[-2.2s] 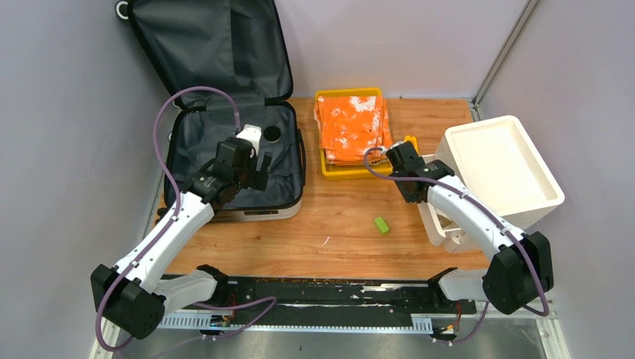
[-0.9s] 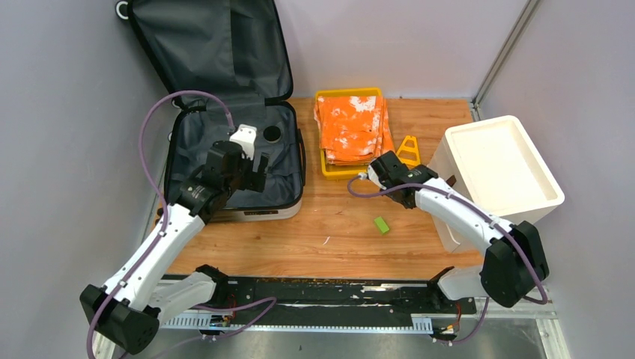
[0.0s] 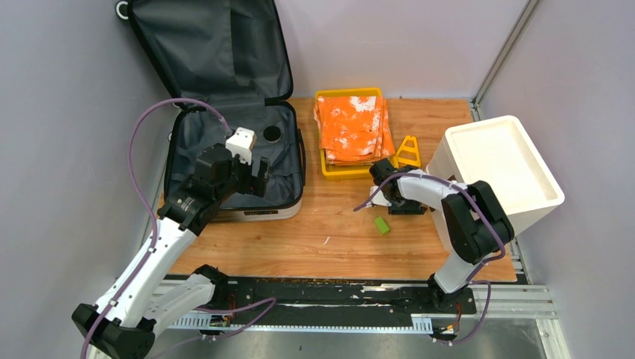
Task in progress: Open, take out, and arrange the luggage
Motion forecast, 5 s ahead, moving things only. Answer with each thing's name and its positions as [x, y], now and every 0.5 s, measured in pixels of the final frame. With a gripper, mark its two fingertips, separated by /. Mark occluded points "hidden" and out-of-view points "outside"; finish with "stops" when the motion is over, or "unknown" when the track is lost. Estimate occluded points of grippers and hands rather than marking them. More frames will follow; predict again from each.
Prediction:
white middle drawer: [471, 198] [471, 198] [471, 198] [471, 198] [471, 198] [454, 201] [437, 204] stops
robot's left gripper: [240, 167]/[269, 176] [243, 168]/[271, 177] [242, 167]/[270, 177] [240, 167]/[269, 176] [241, 167]/[270, 177] [236, 167]/[266, 176] [228, 167]/[259, 174] [229, 159]/[260, 164] [242, 131]/[267, 130] [258, 127]/[279, 125] [263, 139]/[280, 136]
robot's right gripper: [425, 208]/[424, 194] [432, 213]/[432, 201] [430, 205]/[430, 204] [432, 215]/[432, 203] [431, 206]/[431, 205] [407, 201]/[406, 200] [397, 205]/[397, 203] [374, 197]/[384, 167] [341, 180]/[365, 157] [344, 174]/[371, 157] [343, 173]/[371, 156]

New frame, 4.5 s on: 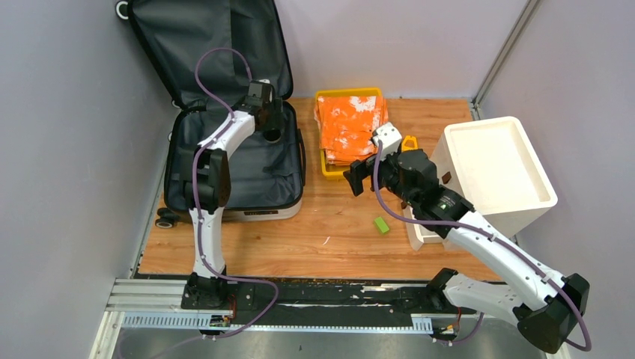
round black jar: [272, 134] [272, 134] [270, 127] [286, 126] [312, 158] [317, 172] [328, 168] hidden hidden [428, 210] [430, 206]
robot's left gripper: [258, 128]/[279, 125] [264, 139]/[280, 136] [261, 133]/[277, 132] [280, 118]/[297, 124] [312, 156]/[321, 174] [315, 165]/[321, 185] [312, 165]/[321, 192] [288, 161]/[304, 186] [259, 155]/[283, 177] [255, 152]/[280, 173] [252, 152]/[278, 172]
robot's right gripper: [344, 174]/[371, 157] [344, 172]/[371, 156] [344, 170]/[372, 155] [351, 153]/[379, 151] [338, 155]/[355, 157] [320, 168]/[330, 171] [322, 170]/[327, 171] [384, 157]/[392, 158] [412, 185]/[420, 183] [415, 198]/[427, 196] [404, 194]/[413, 193]

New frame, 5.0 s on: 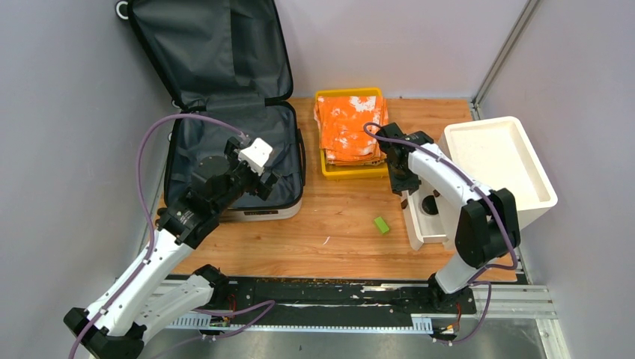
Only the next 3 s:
white middle drawer: [436, 204] [443, 204] [455, 202] [466, 200] stops
robot's left gripper: [251, 152]/[278, 172] [246, 151]/[273, 171] [246, 152]/[274, 171] [247, 152]/[274, 171] [253, 155]/[279, 174] [260, 139]/[288, 156] [244, 152]/[271, 170]
robot's right gripper: [402, 194]/[409, 193] [396, 195]/[398, 195] [420, 203]/[420, 203] [429, 202]/[430, 202] [406, 188]/[408, 187] [381, 160]/[412, 155] [387, 167]/[414, 166]

